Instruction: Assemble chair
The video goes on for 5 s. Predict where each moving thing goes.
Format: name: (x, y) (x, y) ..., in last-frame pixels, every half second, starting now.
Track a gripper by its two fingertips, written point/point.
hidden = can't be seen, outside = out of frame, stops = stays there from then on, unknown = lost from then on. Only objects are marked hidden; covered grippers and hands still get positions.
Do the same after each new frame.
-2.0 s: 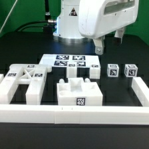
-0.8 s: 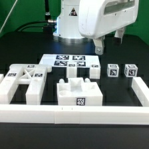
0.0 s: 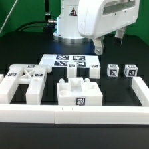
white chair seat: (79, 93) (79, 93) (79, 93) (79, 93) (79, 93) (77, 94) (74, 94) (84, 96) (104, 99) (118, 100) (117, 100)
gripper: (102, 53)/(115, 46) (78, 74)/(92, 65) (76, 76)/(93, 68) (76, 87)/(102, 82) (77, 94)/(103, 91) (84, 95)/(99, 93) (91, 94)/(92, 94) (103, 96)/(104, 96) (130, 103)/(131, 103) (136, 103)/(137, 103) (124, 103)/(134, 102)

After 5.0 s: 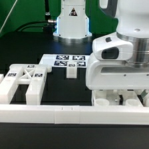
white chair leg: hidden (95, 70) (95, 70) (95, 70) (95, 70) (95, 70) (95, 70) hidden hidden (97, 61) (98, 59)
gripper: (124, 103)/(134, 102) (108, 73)/(137, 72) (101, 74)/(128, 72) (73, 73)/(97, 71) (76, 69)/(100, 69) (82, 65)/(105, 65) (83, 67)/(105, 67) (83, 72)/(105, 72) (89, 72)/(99, 72) (91, 67)/(101, 66) (91, 56)/(102, 55)

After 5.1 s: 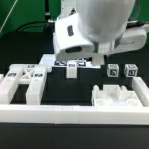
white chair seat: (117, 100) (117, 100) (117, 100) (117, 100) (117, 100) (117, 100) (117, 100) (117, 100) (118, 100) (120, 100) (120, 100)
white chair leg: (98, 58) (98, 55) (99, 57) (114, 61) (132, 65) (142, 69) (140, 75) (138, 82) (139, 84) (140, 86) (140, 87)
gripper: (91, 58)/(102, 56) (91, 56)/(103, 54) (91, 56)/(104, 54) (108, 56)/(122, 54) (131, 58)/(144, 57) (138, 61)/outside (136, 66)/(148, 65) (132, 74)/(144, 73) (134, 78)/(146, 77) (135, 79)/(146, 78) (132, 80)/outside

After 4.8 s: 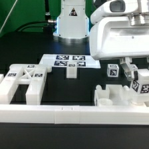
white chair seat: (120, 100) (120, 100) (120, 100) (120, 100) (120, 100) (120, 100) (121, 100) (124, 100) stops
gripper: (136, 80)/(148, 79) (128, 78)/outside (123, 71)/outside (123, 75)/outside (127, 73)/outside (128, 77)/outside (134, 76)/(146, 74) (137, 76)/outside (136, 76)/outside (136, 75)/(147, 78) (134, 72)/outside

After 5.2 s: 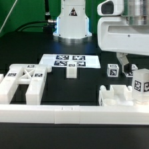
gripper: (130, 73)/outside (128, 75)/outside (130, 77)/outside (137, 76)/outside (137, 75)/outside (138, 75)/outside (140, 74)/(148, 77) (135, 73)/outside (125, 77)/outside (129, 77)/outside (137, 78)/outside

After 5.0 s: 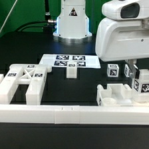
gripper: (137, 78)/outside (137, 78)/outside (137, 77)/outside (142, 76)/outside (140, 73)/outside (135, 75)/outside (132, 75)/outside (133, 79)/outside (138, 83)/outside (147, 85)/(141, 74) (145, 82)/(142, 77)

